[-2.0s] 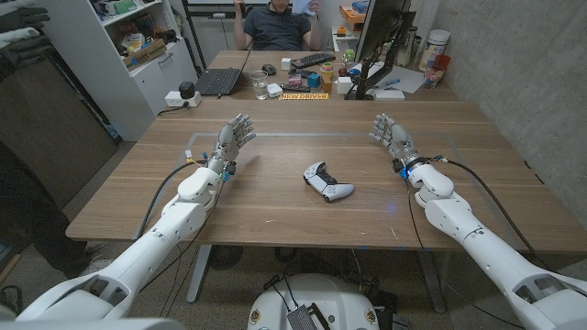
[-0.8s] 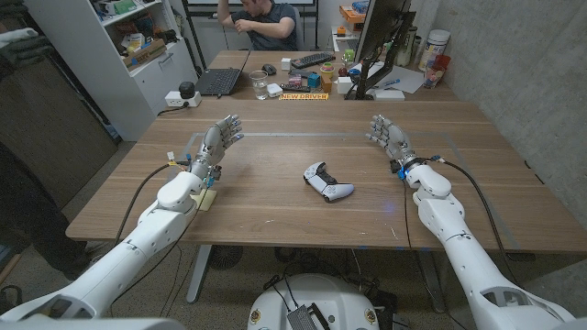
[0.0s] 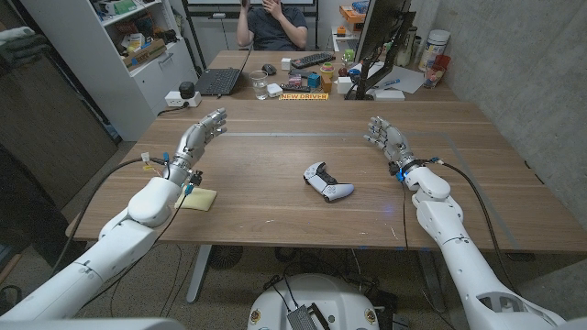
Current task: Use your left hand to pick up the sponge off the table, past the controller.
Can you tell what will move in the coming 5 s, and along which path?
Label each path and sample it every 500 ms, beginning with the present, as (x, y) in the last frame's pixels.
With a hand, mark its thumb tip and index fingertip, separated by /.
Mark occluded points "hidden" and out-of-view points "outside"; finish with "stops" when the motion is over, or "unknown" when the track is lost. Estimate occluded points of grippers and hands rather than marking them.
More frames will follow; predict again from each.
left robot hand: (227, 129)/(225, 109) (215, 120)/(216, 100) (212, 116)/(210, 97) (213, 130)/(207, 102) (212, 141)/(202, 109) (209, 150)/(196, 116) (206, 160)/(190, 124) (205, 170)/(188, 134) (206, 178)/(190, 146) (208, 186)/(196, 155) (211, 193)/(201, 164)
right robot hand: (363, 136)/(371, 118) (362, 137)/(370, 118) (360, 137)/(368, 118) (359, 135)/(365, 117) (357, 135)/(364, 116) stops

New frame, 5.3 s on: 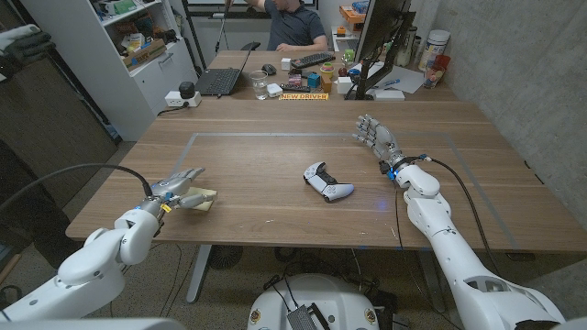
left robot hand: (213, 198)/(205, 170) (212, 200)/(206, 176) (212, 202)/(208, 183) (198, 193)/(202, 184) (195, 180)/(200, 171) (195, 161)/(200, 155) (195, 149)/(200, 142) (195, 137)/(200, 129) stops

